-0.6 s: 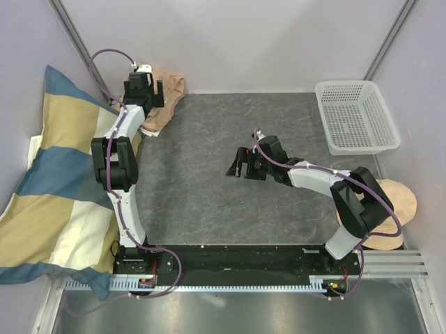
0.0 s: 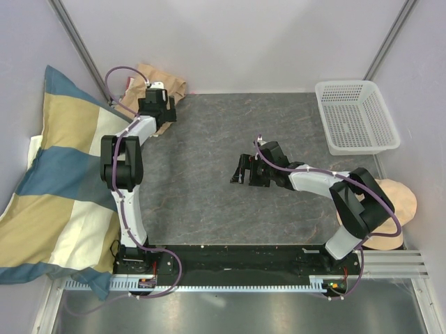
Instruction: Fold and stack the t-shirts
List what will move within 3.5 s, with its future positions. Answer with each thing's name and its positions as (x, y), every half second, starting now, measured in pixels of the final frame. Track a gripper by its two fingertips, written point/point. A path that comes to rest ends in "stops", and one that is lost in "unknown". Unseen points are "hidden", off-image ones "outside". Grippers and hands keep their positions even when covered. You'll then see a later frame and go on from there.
robot's left gripper: (151, 118)/(171, 116) (150, 112)/(170, 110) (145, 86)/(166, 83) (147, 99)/(166, 95) (144, 101)/(165, 97) (143, 107)/(167, 99) (161, 164)/(184, 159) (162, 182)/(183, 176)
robot's right gripper: (232, 181)/(249, 183) (233, 184)/(251, 187) (233, 184)/(250, 187) (233, 184)/(250, 186) (233, 184)/(250, 186) (244, 176)/(263, 176) (269, 182)/(290, 183) (279, 188)/(301, 190)

